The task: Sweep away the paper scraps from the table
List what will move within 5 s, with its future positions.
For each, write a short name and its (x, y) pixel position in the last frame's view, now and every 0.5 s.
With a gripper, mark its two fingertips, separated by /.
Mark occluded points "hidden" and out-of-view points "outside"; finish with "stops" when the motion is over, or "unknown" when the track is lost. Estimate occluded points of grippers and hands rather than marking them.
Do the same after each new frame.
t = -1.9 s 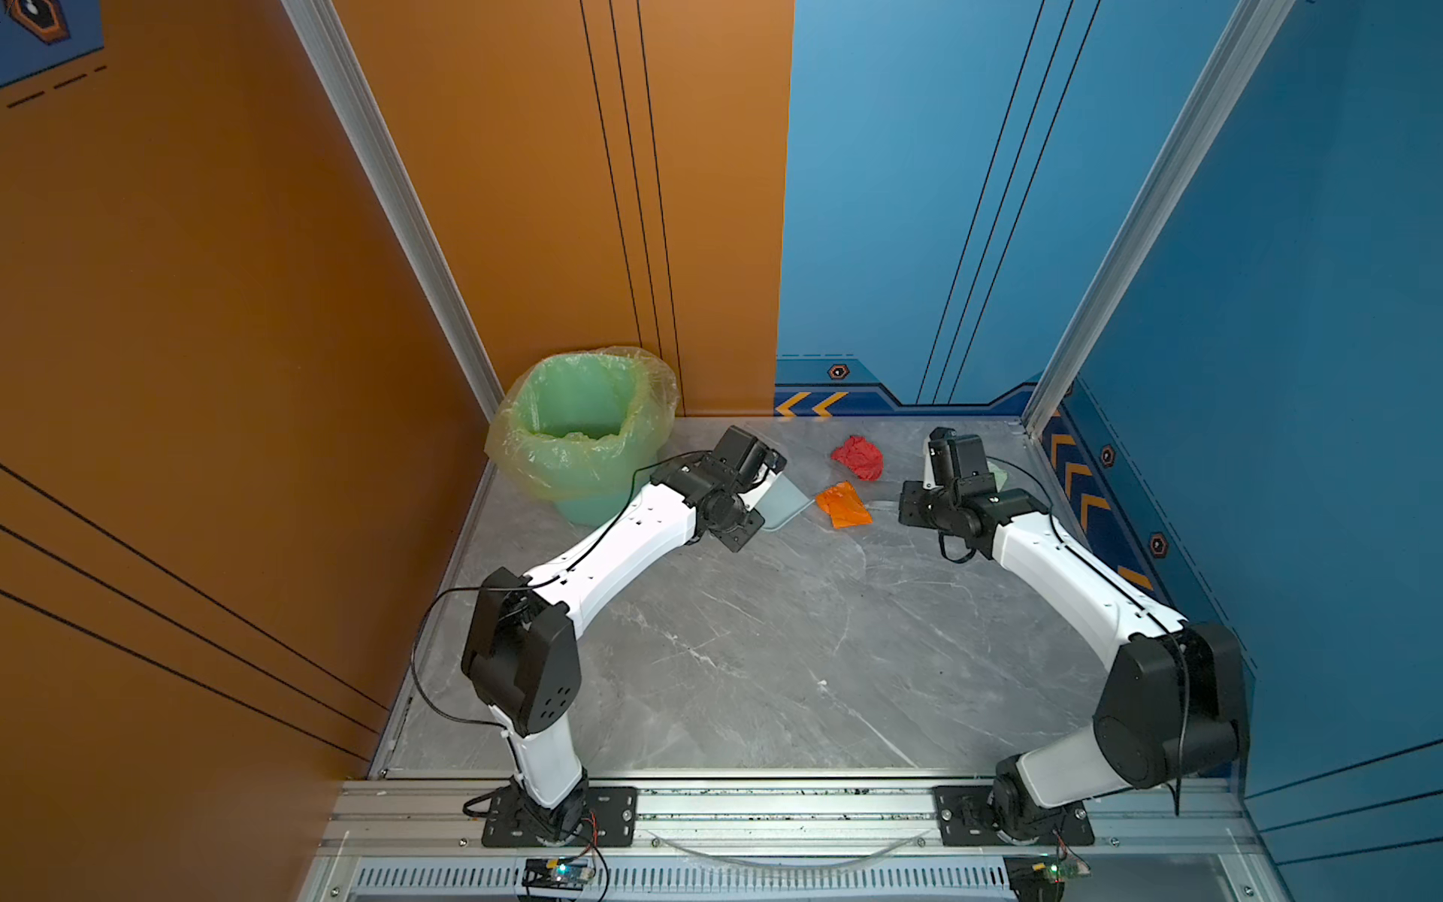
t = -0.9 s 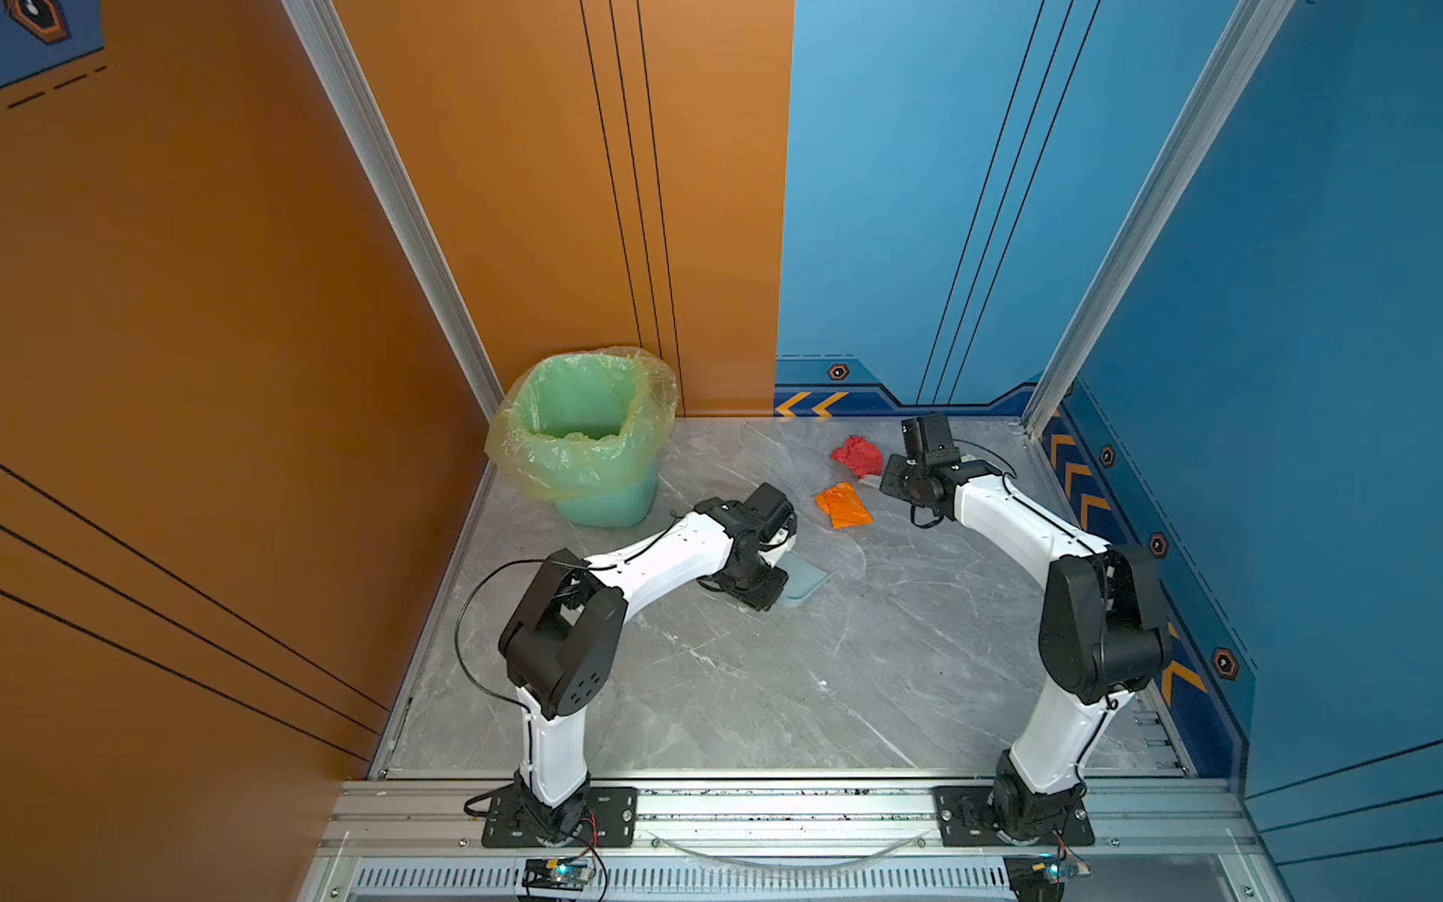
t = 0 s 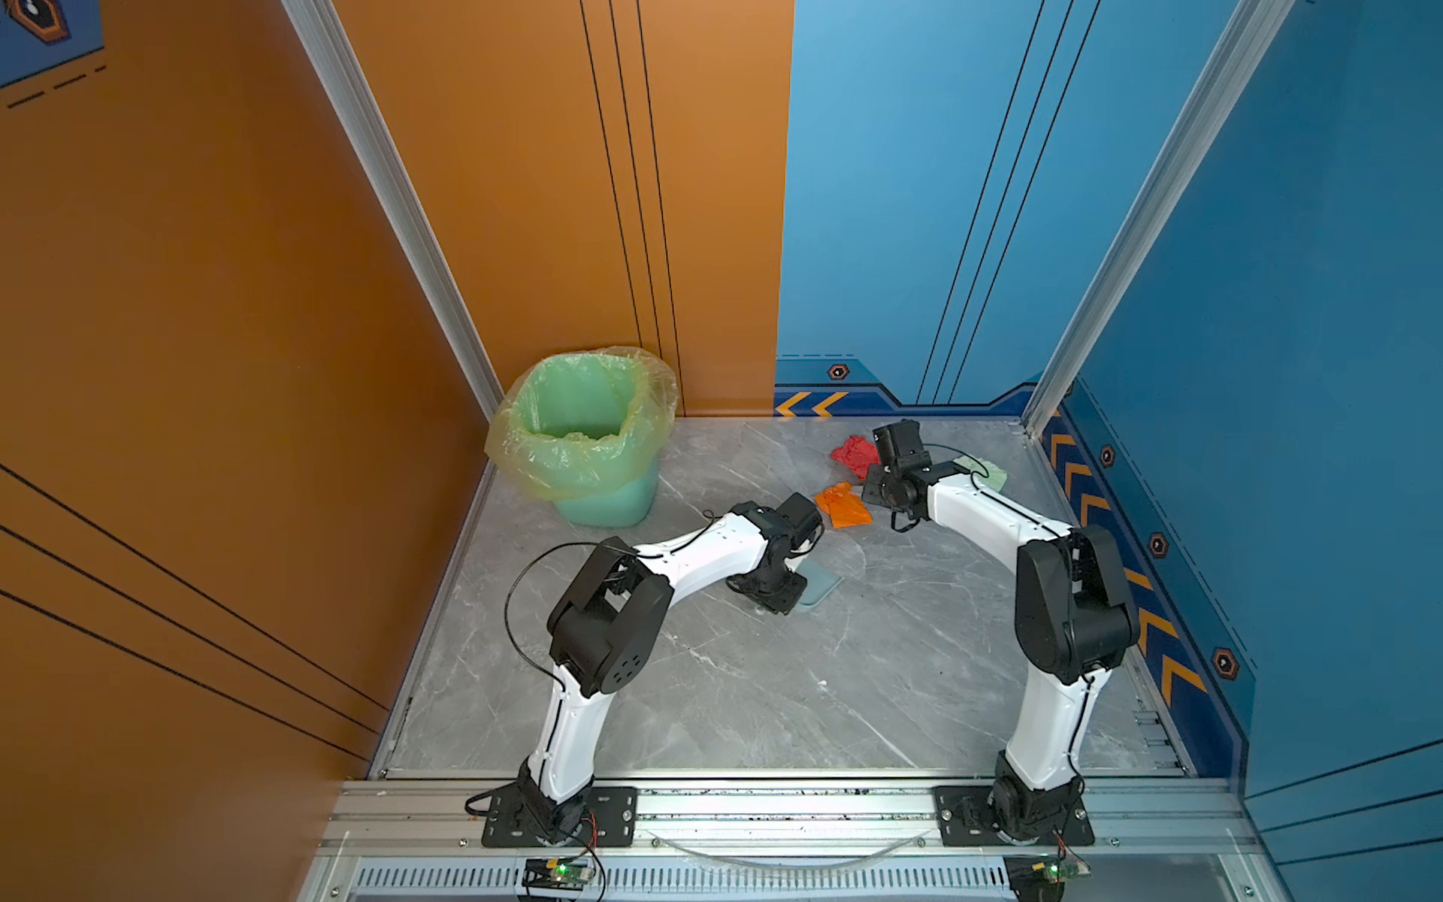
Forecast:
orange paper scrap: (843, 505) (837, 510) (818, 553) (807, 580) (807, 580) (807, 580) (803, 580) (785, 566) (771, 541) (708, 488) (645, 434)
red paper scrap: (857, 458) (857, 458) (857, 458) (857, 458) (857, 458) (857, 458) (845, 496) (825, 534) stops
grey-blue dustpan: (803, 582) (803, 582) (803, 582) (803, 582) (803, 582) (803, 582) (797, 580) (778, 568) (769, 543) (702, 486) (635, 428)
small grey-blue brush: (863, 489) (848, 507) (835, 540) (839, 552) (886, 451) (868, 453) (854, 493) (839, 539) (855, 498) (864, 507) (874, 516)
robot's left gripper: (771, 602)/(781, 607) (771, 601)/(780, 607) (770, 601)/(780, 607) (769, 600)/(779, 606) (768, 599)/(777, 605) (770, 601)/(779, 607) (764, 602)/(773, 608) (741, 589)/(751, 596) (726, 565)/(736, 572) (693, 510)/(704, 517) (626, 460)/(638, 467)
robot's right gripper: (881, 487)/(890, 489) (864, 506)/(873, 506) (838, 549)/(847, 547) (852, 548)/(861, 547) (904, 449)/(913, 452) (888, 449)/(896, 451) (877, 490)/(887, 491) (860, 536)/(869, 535) (873, 496)/(883, 496) (899, 494)/(909, 494) (901, 515)/(911, 515)

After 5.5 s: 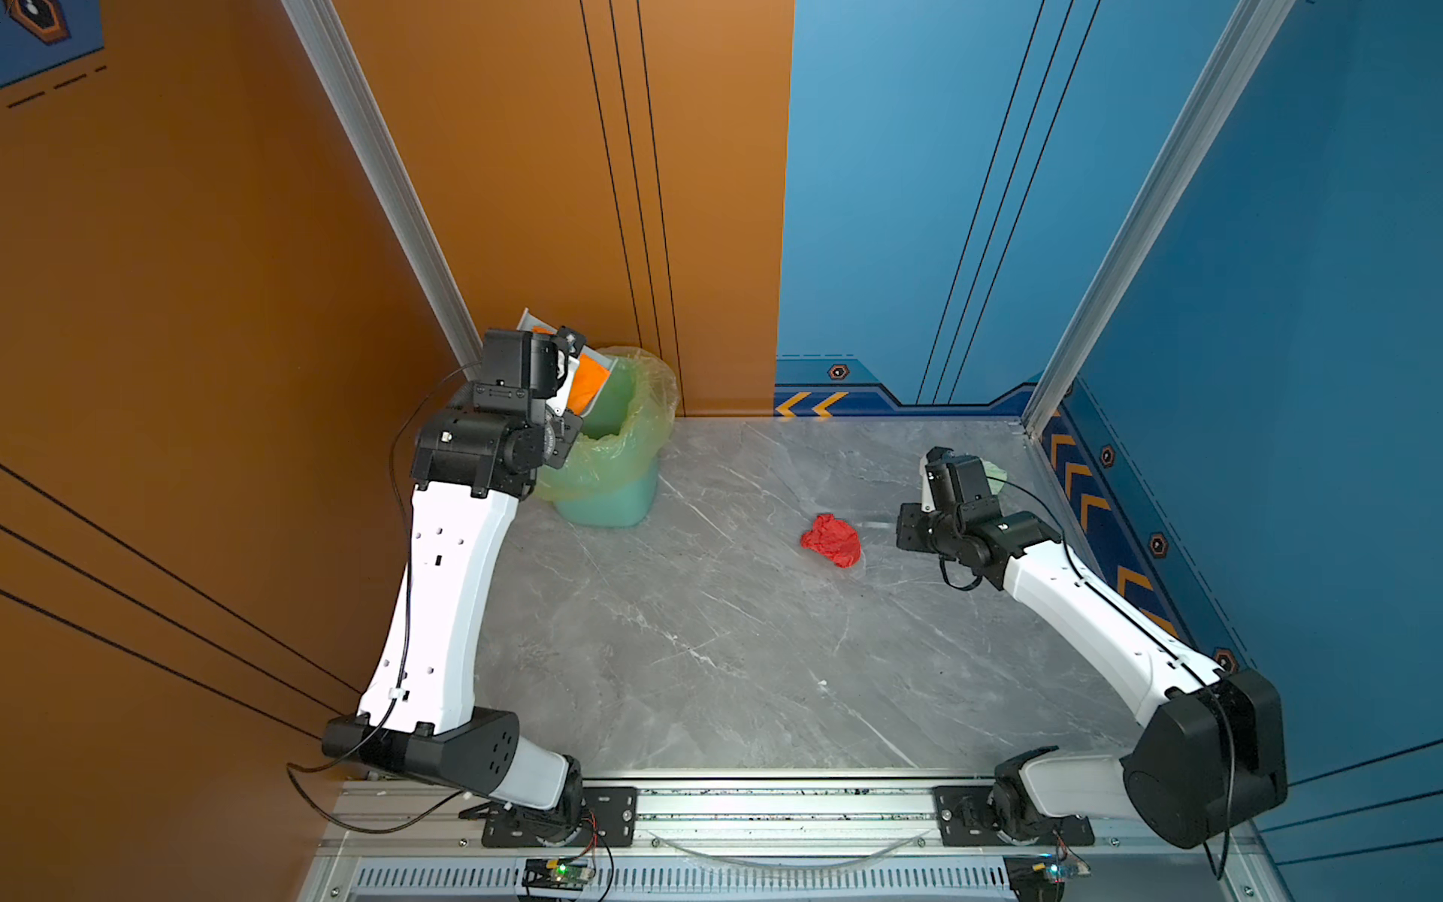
grey-blue dustpan: (568, 370) (553, 375) (556, 368) (560, 370) (565, 370) (561, 356) (600, 359) (688, 406) (734, 509) (773, 572) (796, 591)
robot's left gripper: (527, 413)/(541, 419) (504, 408)/(516, 417) (501, 400)/(511, 410) (500, 403)/(509, 414) (505, 408)/(512, 420) (501, 384)/(509, 396) (552, 370)/(562, 381) (652, 436)/(661, 446) (698, 543)/(707, 552) (730, 589)/(739, 597) (753, 611)/(761, 619)

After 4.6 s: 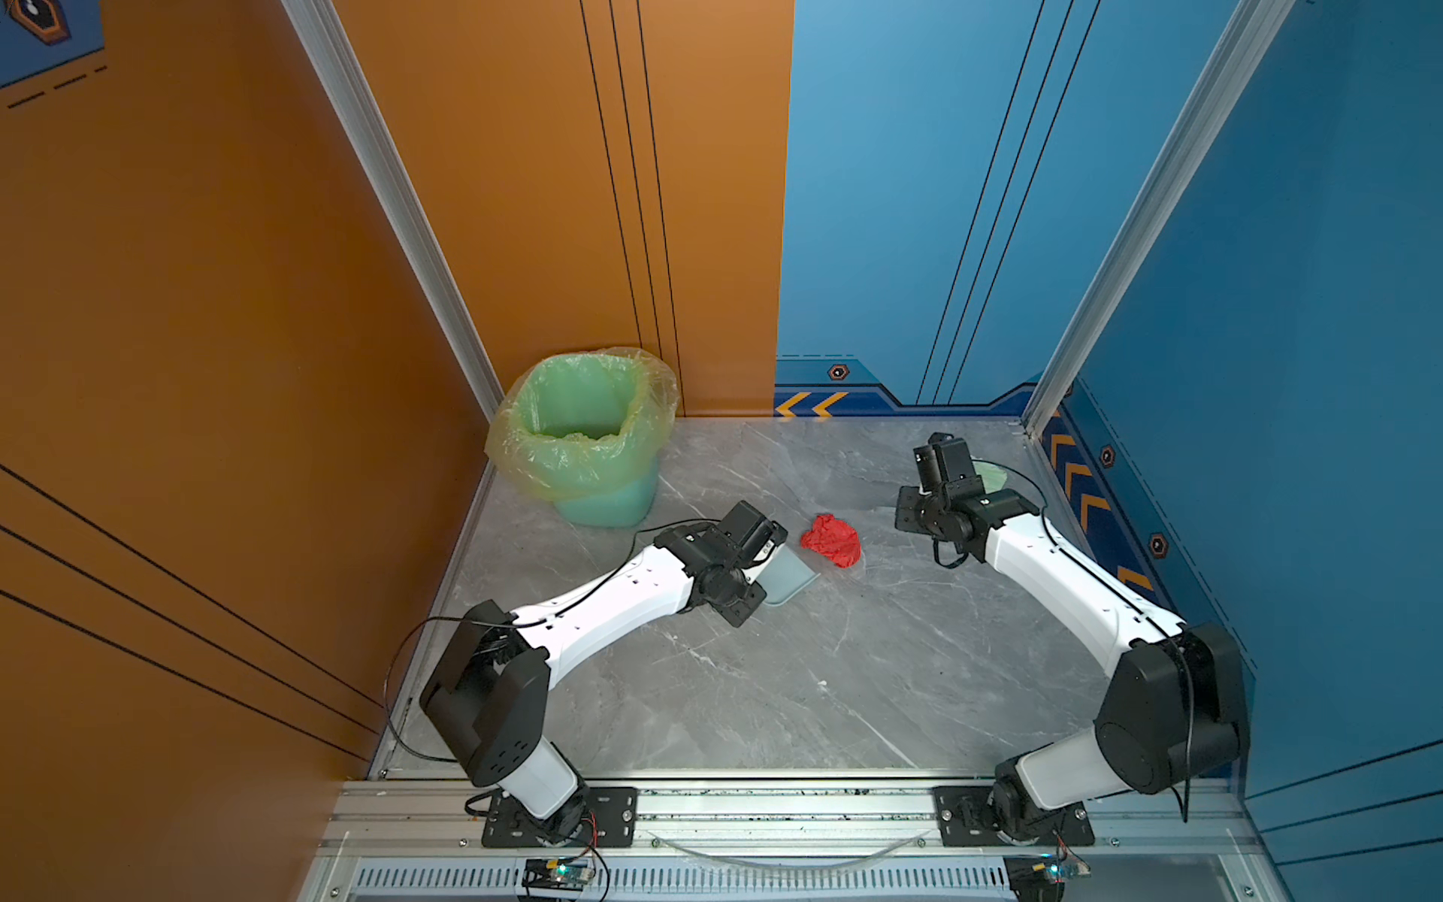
red paper scrap: (832, 539) (832, 539) (832, 539) (827, 545) (818, 555) (803, 591) (805, 589) (803, 568) (782, 515) (718, 444) (632, 394)
grey-blue dustpan: (778, 573) (800, 595) (803, 600) (802, 599) (800, 598) (798, 595) (798, 591) (797, 572) (783, 517) (722, 445) (634, 391)
small grey-blue brush: (882, 507) (879, 512) (868, 525) (850, 544) (832, 566) (823, 595) (848, 564) (884, 537) (903, 529) (899, 537) (895, 539)
robot's left gripper: (735, 592)/(744, 600) (758, 612)/(766, 620) (763, 616)/(771, 624) (761, 622)/(769, 629) (761, 618)/(769, 624) (760, 616)/(769, 623) (767, 609)/(776, 616) (764, 594)/(773, 600) (742, 545)/(751, 552) (677, 479)/(689, 485) (593, 433)/(606, 438)
robot's right gripper: (911, 507)/(921, 509) (909, 513)/(919, 515) (891, 522)/(901, 523) (878, 526)/(888, 525) (851, 558)/(860, 555) (841, 589)/(849, 585) (860, 558)/(869, 555) (908, 529)/(918, 530) (921, 529)/(931, 531) stops

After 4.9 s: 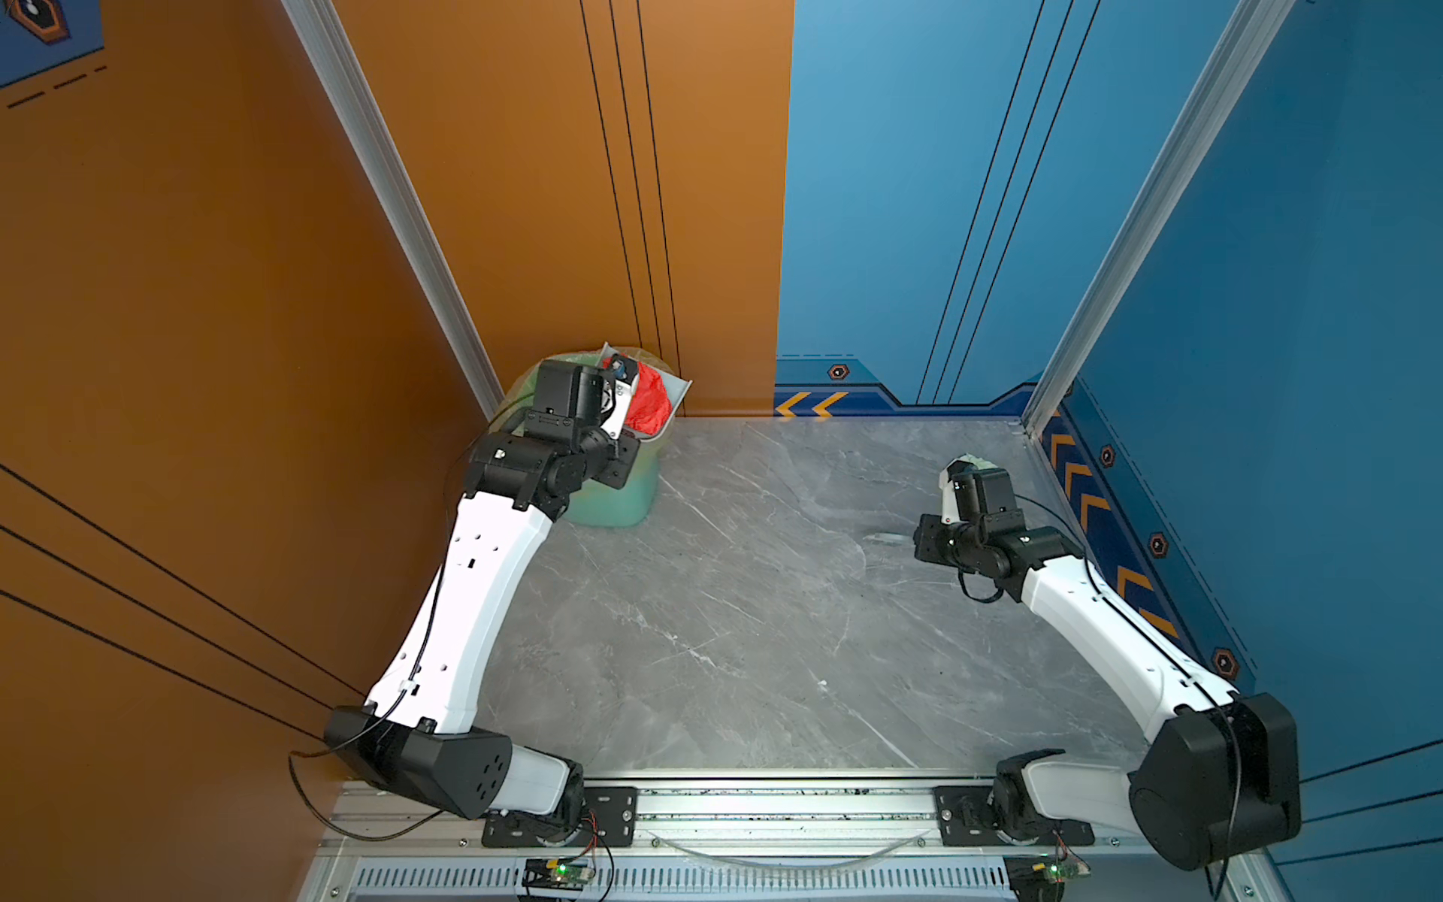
red paper scrap: (643, 397) (588, 381) (575, 388) (541, 372) hidden hidden hidden hidden hidden hidden hidden
grey-blue dustpan: (645, 395) (588, 379) (577, 388) (555, 372) (549, 371) (543, 370) (569, 364) (615, 355) (665, 375) (721, 438) (770, 495)
small grey-blue brush: (895, 539) (895, 539) (895, 539) (891, 539) (890, 539) (889, 539) (897, 532) (911, 521) (933, 510) (966, 501) (992, 492)
robot's left gripper: (607, 439)/(620, 444) (550, 420)/(563, 426) (536, 416)/(548, 424) (510, 400)/(520, 410) (491, 400)/(497, 411) (488, 394)/(495, 406) (501, 383)/(511, 394) (547, 367)/(559, 377) (637, 404)/(647, 415) (695, 471)/(703, 481) (729, 513)/(737, 522)
robot's right gripper: (917, 536)/(926, 538) (916, 536)/(926, 538) (915, 538)/(925, 539) (912, 537)/(921, 539) (909, 535)/(918, 537) (909, 536)/(918, 538) (908, 536)/(918, 538) (914, 530)/(924, 532) (951, 513)/(960, 517) (992, 491)/(1002, 495) (1019, 483)/(1030, 488)

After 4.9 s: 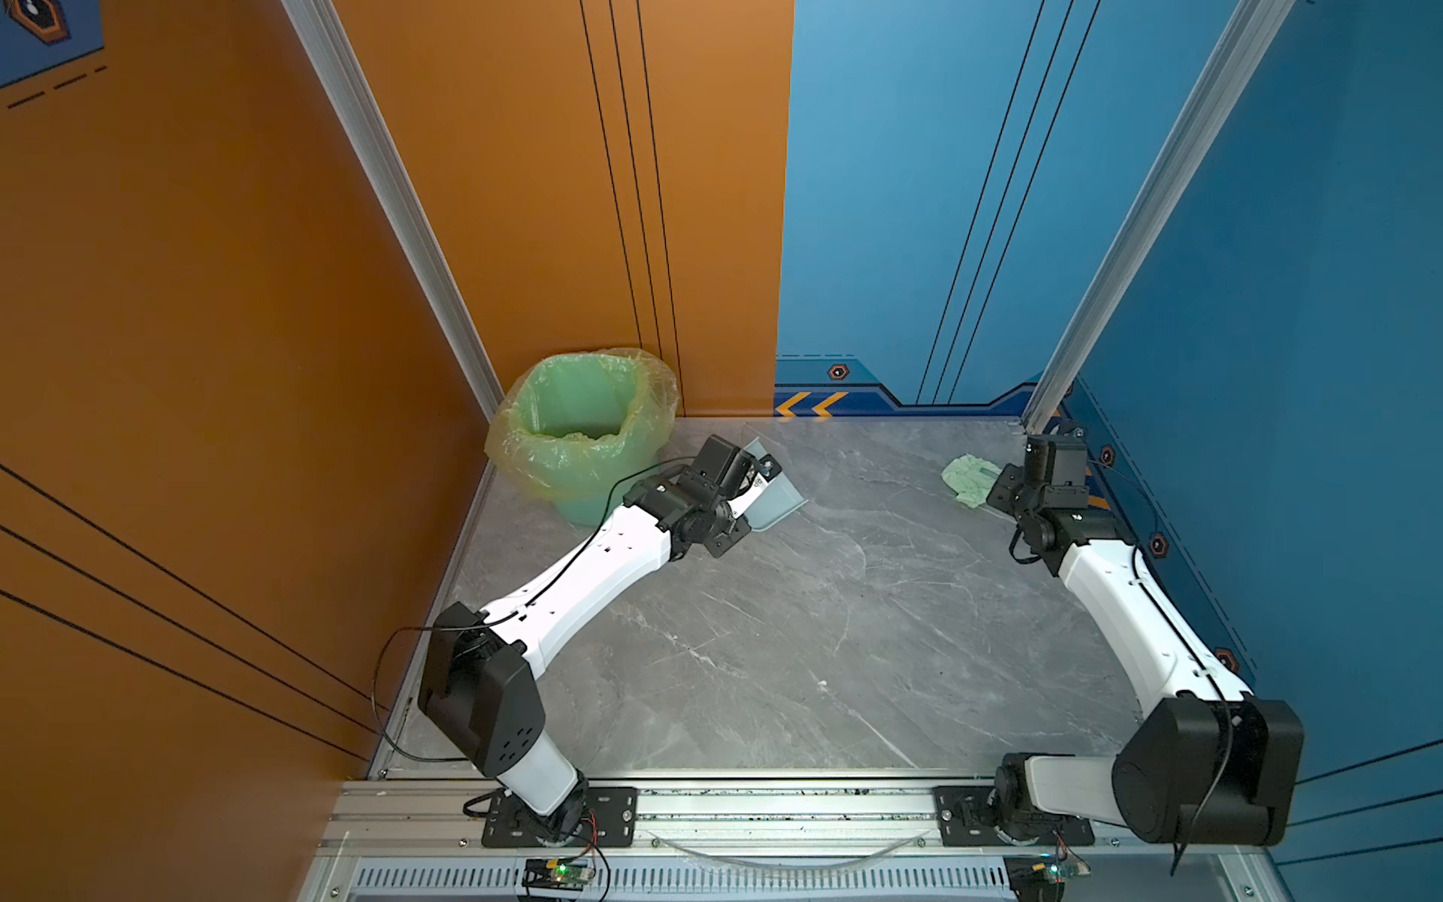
light green paper scrap: (974, 478) (974, 478) (974, 478) (974, 478) (974, 478) (967, 480) (923, 504) (870, 534) (835, 560) (830, 571) (828, 574)
grey-blue dustpan: (767, 489) (785, 516) (802, 541) (812, 564) (818, 583) stops
small grey-blue brush: (992, 494) (992, 486) (991, 479) (986, 470) (982, 469) (974, 476) (936, 504) (892, 536) (867, 557) stops
robot's left gripper: (720, 510)/(728, 519) (751, 536)/(759, 544) (763, 559)/(772, 566) (775, 584)/(784, 591) (781, 605)/(789, 611) stops
robot's right gripper: (1017, 482)/(1028, 487) (1019, 483)/(1029, 488) (1013, 479)/(1022, 483) (1009, 467)/(1018, 471) (1003, 467)/(1012, 471) (987, 484)/(996, 488) (937, 501)/(946, 503) (895, 539)/(904, 540) (866, 557)/(875, 557) (892, 551)/(901, 552) (886, 546)/(895, 546)

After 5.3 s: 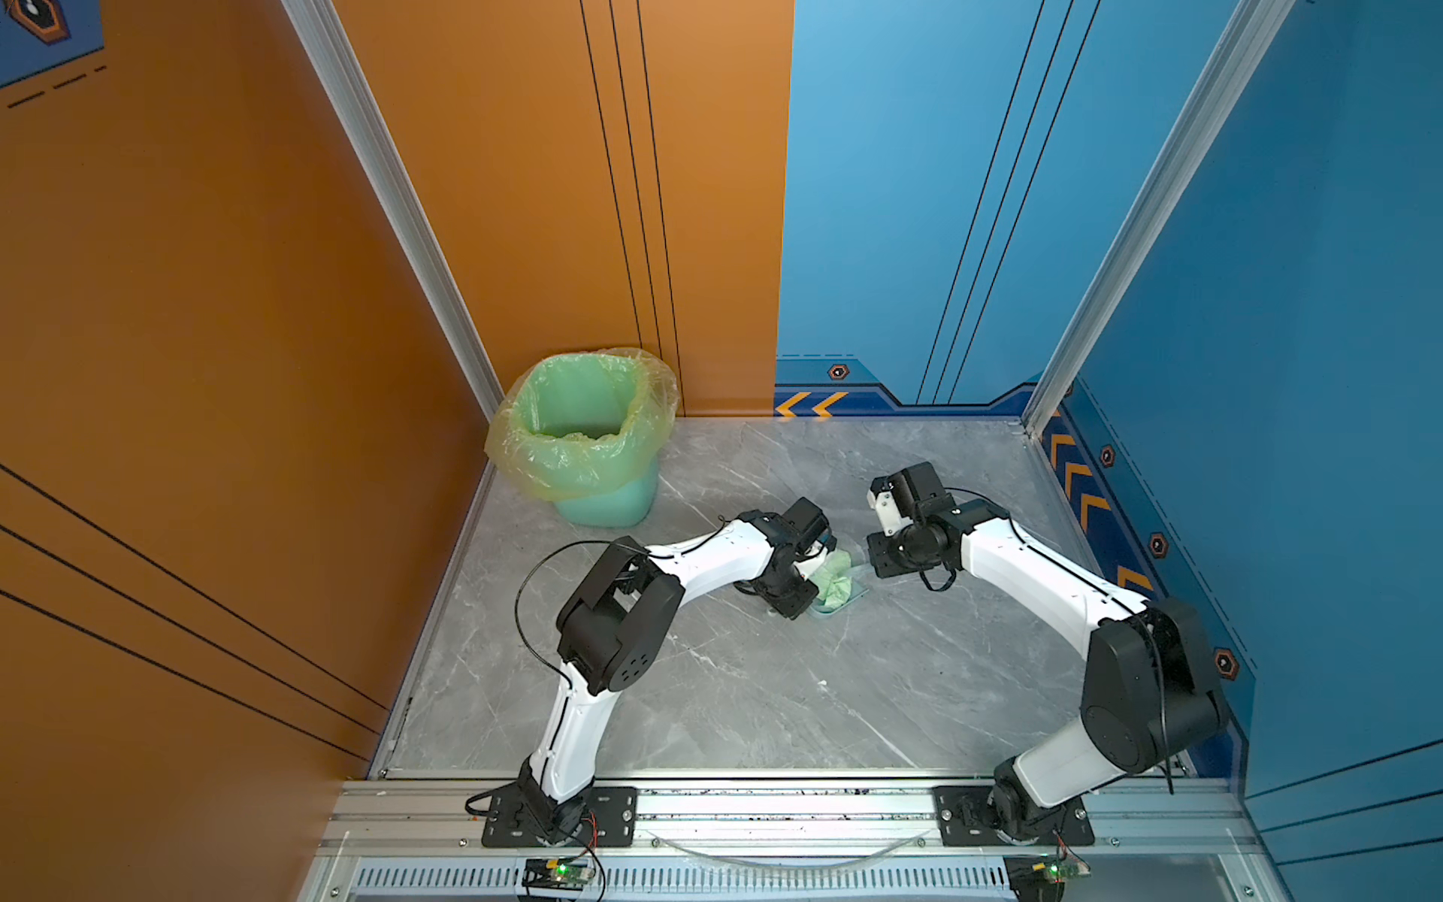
light green paper scrap: (827, 577) (827, 574) (826, 560) (807, 525) (768, 466) (697, 401) (591, 345) (557, 354) (551, 377) (557, 390) hidden
grey-blue dustpan: (823, 586) (824, 580) (825, 565) (807, 529) (768, 472) (697, 411) (591, 356) (555, 359) (544, 370) (552, 380) (566, 386)
small grey-blue brush: (861, 566) (874, 564) (912, 543) (921, 541) (917, 542) (913, 543) (913, 543) (909, 546) stops
robot's left gripper: (790, 604)/(798, 611) (789, 603)/(797, 610) (784, 588)/(793, 596) (760, 555)/(769, 563) (725, 502)/(735, 510) (654, 430)/(665, 438) (551, 394)/(564, 400) (513, 399)/(525, 407) (501, 409)/(511, 418) stops
robot's right gripper: (873, 561)/(882, 559) (878, 559)/(887, 557) (934, 535)/(944, 536) (943, 539)/(953, 540) (938, 540)/(948, 541) (937, 541)/(946, 543) (937, 541)/(946, 543) (930, 543)/(939, 545) stops

